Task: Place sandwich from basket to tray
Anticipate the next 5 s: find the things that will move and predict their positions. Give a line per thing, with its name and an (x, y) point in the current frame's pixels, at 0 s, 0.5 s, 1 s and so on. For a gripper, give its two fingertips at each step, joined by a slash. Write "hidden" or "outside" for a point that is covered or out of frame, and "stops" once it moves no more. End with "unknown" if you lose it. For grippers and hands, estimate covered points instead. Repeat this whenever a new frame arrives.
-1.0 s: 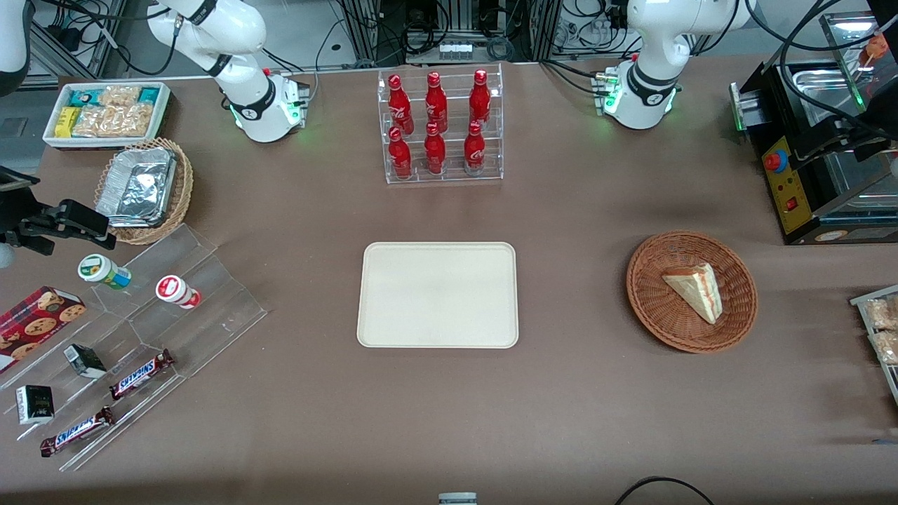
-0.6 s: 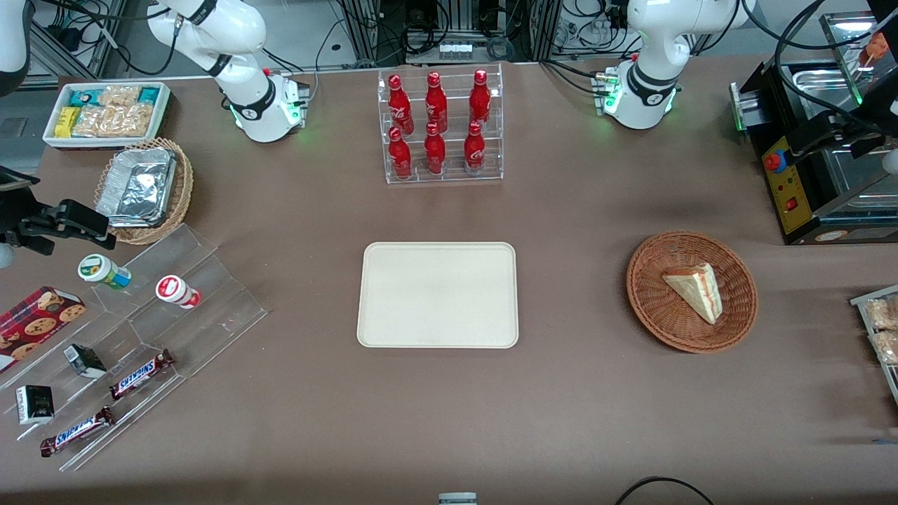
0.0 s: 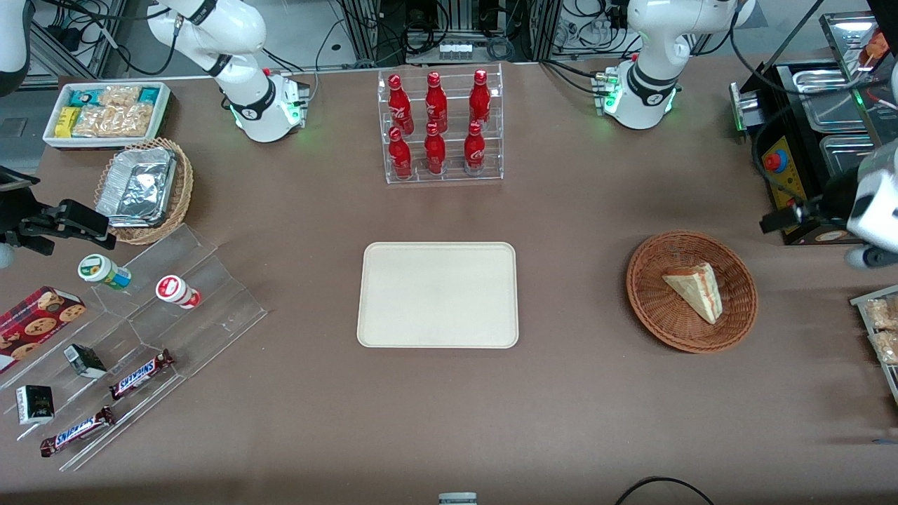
triangular sandwich: (697, 290) (697, 290) (697, 290) (697, 290) (697, 290) (697, 290) (697, 287) (618, 283) (529, 282) (489, 291) (478, 297)
gripper: (765, 228)/(815, 214) (735, 275)/(768, 247) (718, 294)/(738, 262) (695, 291)/(714, 261) (682, 287)/(704, 260) (687, 283)/(699, 269) (692, 274)/(700, 266) (612, 256)/(619, 252) (521, 251)/(528, 250) (484, 268)/(489, 267) (477, 277)/(483, 276)

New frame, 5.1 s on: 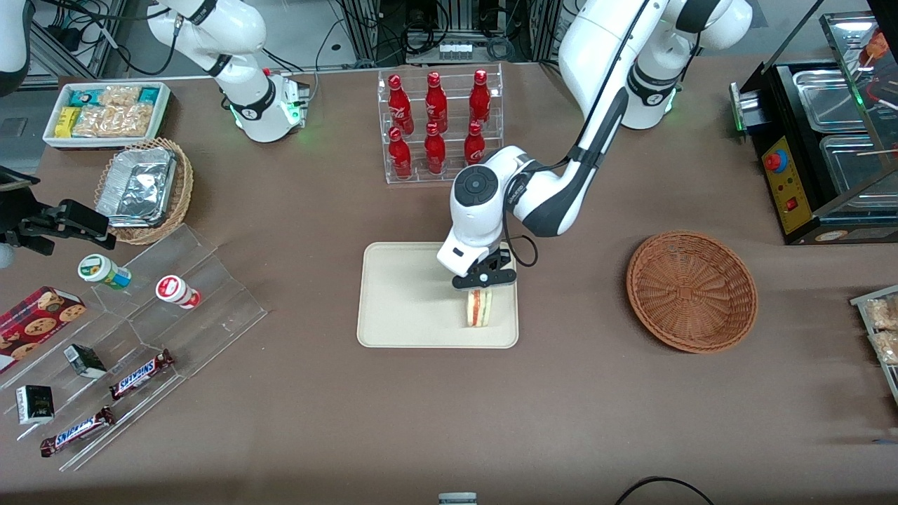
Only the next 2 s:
gripper: (477, 277)/(483, 276) (471, 280)/(490, 278) (491, 270)/(532, 259) (593, 237)/(641, 216) (690, 213)/(744, 197)

